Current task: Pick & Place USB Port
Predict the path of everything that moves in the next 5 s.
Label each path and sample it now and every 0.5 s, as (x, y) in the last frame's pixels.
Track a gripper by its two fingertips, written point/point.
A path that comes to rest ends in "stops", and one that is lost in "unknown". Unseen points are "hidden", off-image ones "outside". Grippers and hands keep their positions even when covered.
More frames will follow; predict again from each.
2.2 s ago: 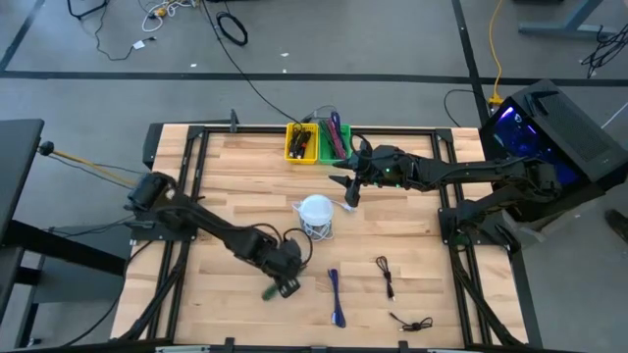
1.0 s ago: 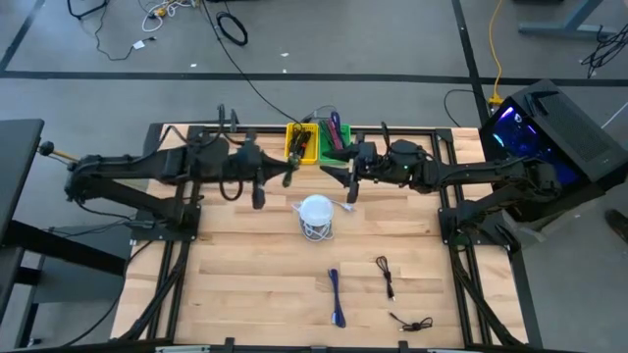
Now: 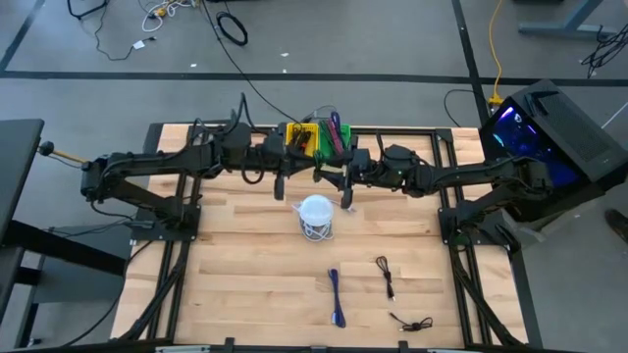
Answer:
green USB cable: (318, 163) (318, 159) (326, 142) stops
robot's left gripper: (318, 164)/(318, 164) (314, 161)/(314, 164) (300, 165)/(301, 170) (298, 174)/(298, 179) (298, 178)/(298, 183) (298, 178)/(298, 182) (298, 178)/(298, 182) (298, 178)/(298, 182) (296, 181)/(296, 185) (294, 186)/(294, 190) (294, 190)/(294, 195)
robot's right gripper: (314, 168)/(316, 159) (316, 161)/(316, 160) (325, 142)/(325, 141) (332, 131)/(332, 131) (328, 136)/(329, 136) (327, 139)/(327, 139) (326, 143)/(328, 141) (326, 138)/(331, 135) (321, 148)/(322, 142) (336, 235)/(335, 228) (354, 268)/(357, 262)

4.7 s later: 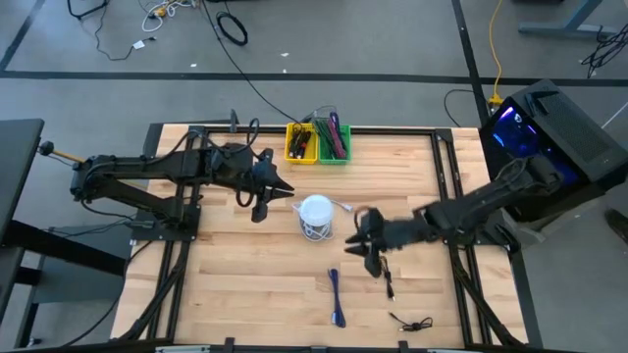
black USB cable: (386, 277) (386, 277) (386, 277) (386, 277) (386, 277) (376, 259) (358, 228) (331, 197) (329, 196) stops
robot's left gripper: (294, 190)/(294, 194) (294, 190)/(294, 195) (294, 191)/(293, 195) (293, 191)/(292, 196) (293, 191)/(292, 196) (293, 191)/(292, 196) (297, 188)/(297, 192) (306, 185)/(305, 189) (324, 187)/(323, 191) (325, 184)/(325, 188) (331, 183)/(331, 183)
robot's right gripper: (344, 250)/(345, 242) (359, 279)/(362, 274) (373, 278)/(376, 275) (380, 277)/(386, 272) (384, 277)/(393, 271) (384, 270)/(385, 269) (353, 222)/(353, 221) (327, 195)/(327, 194) stops

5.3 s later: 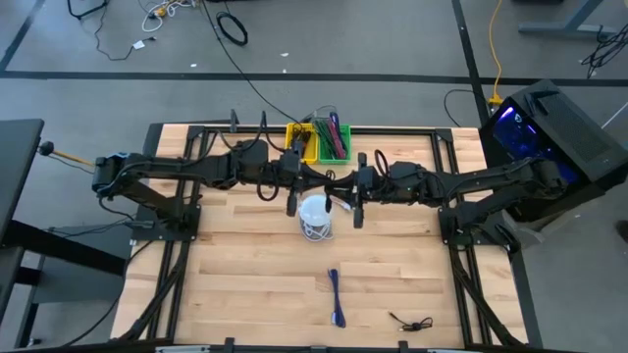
black USB cable: (329, 190) (326, 161) (310, 148) (301, 141) stops
robot's left gripper: (331, 176)/(331, 176) (325, 154)/(325, 154) (310, 132)/(310, 132) (304, 127)/(304, 127) (303, 126)/(303, 126) (300, 126)/(301, 128) (300, 121)/(304, 125) (288, 149)/(289, 156) (281, 191)/(281, 199) (282, 201)/(282, 210) (281, 201)/(282, 210)
robot's right gripper: (325, 192)/(325, 188) (325, 193)/(327, 185) (325, 193)/(327, 185) (326, 207)/(327, 199) (320, 214)/(321, 206) (318, 213)/(319, 205) (319, 214)/(320, 206) (331, 237)/(332, 230) (366, 301)/(366, 295) (391, 333)/(391, 329) (406, 336)/(410, 330)

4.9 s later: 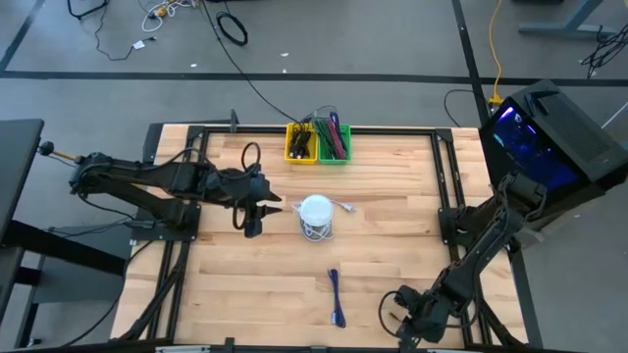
black USB cable: (413, 324) (413, 324) (413, 323) (396, 305) (367, 267) (339, 222) (334, 197) (334, 188) (335, 180) (328, 150) (314, 124)
robot's left gripper: (281, 201)/(282, 210) (281, 201)/(281, 210) (281, 201)/(281, 210) (281, 201)/(281, 210) (281, 201)/(281, 210) (300, 196)/(299, 206) (323, 192)/(322, 201) (334, 188)/(333, 197) (336, 185)/(336, 187) (332, 159)/(332, 161) (310, 120)/(311, 121)
robot's right gripper: (405, 333)/(408, 328) (406, 334)/(414, 324) (409, 331)/(415, 324) (391, 311)/(392, 310) (360, 269)/(360, 268) (337, 225)/(337, 224) (330, 200)/(330, 199) (329, 190)/(329, 189) (329, 184)/(329, 183) (330, 182)/(333, 167) (332, 199)/(336, 182)

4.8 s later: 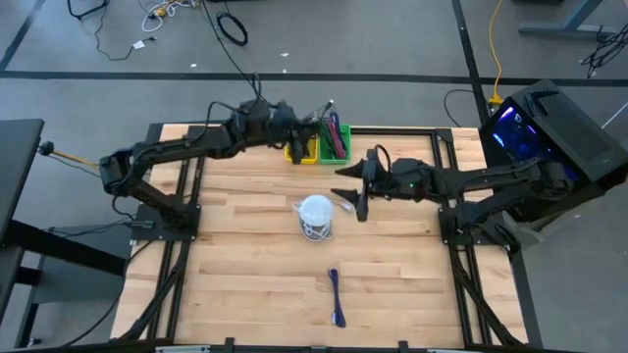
black USB cable: (320, 123) (306, 127) (300, 133) (299, 137) stops
robot's left gripper: (320, 130)/(320, 132) (300, 119)/(301, 120) (303, 134)/(304, 134) (300, 140)/(301, 141) (299, 145)/(301, 146) (300, 140)/(307, 145) (303, 133)/(308, 139) (281, 163)/(284, 174) (277, 184)/(279, 197) stops
robot's right gripper: (331, 191)/(335, 174) (332, 207)/(335, 190) (334, 213)/(336, 195) (333, 213)/(336, 195) (333, 213)/(336, 195) (333, 213)/(336, 195) (333, 219)/(337, 204) (339, 267)/(344, 253) (333, 294)/(341, 282) (333, 296)/(342, 285) (332, 294)/(336, 288)

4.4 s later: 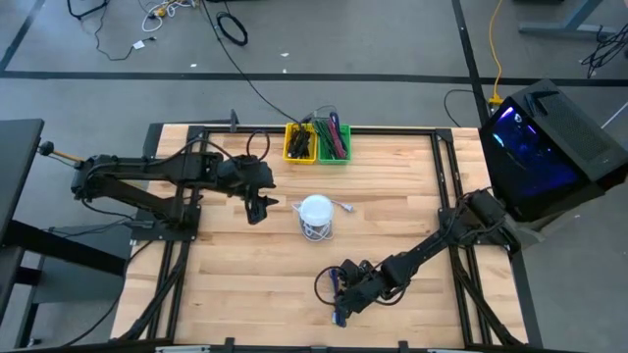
blue USB cable: (337, 298) (334, 294) (331, 290) (330, 277) (339, 228) (347, 176) (348, 146) (347, 129) (343, 132) (339, 134) (336, 136)
robot's left gripper: (276, 188)/(278, 202) (275, 185)/(278, 199) (275, 185)/(278, 199) (276, 185)/(279, 199) (276, 183)/(280, 197) (279, 179)/(282, 193) (278, 177)/(282, 191) stops
robot's right gripper: (334, 296)/(342, 285) (332, 296)/(338, 287) (323, 295)/(323, 295) (325, 280)/(325, 280) (337, 231)/(337, 231) (344, 164)/(344, 164) (341, 128)/(341, 128) (344, 128)/(344, 128) (335, 127)/(335, 127) (338, 130)/(338, 130) (337, 135)/(337, 135)

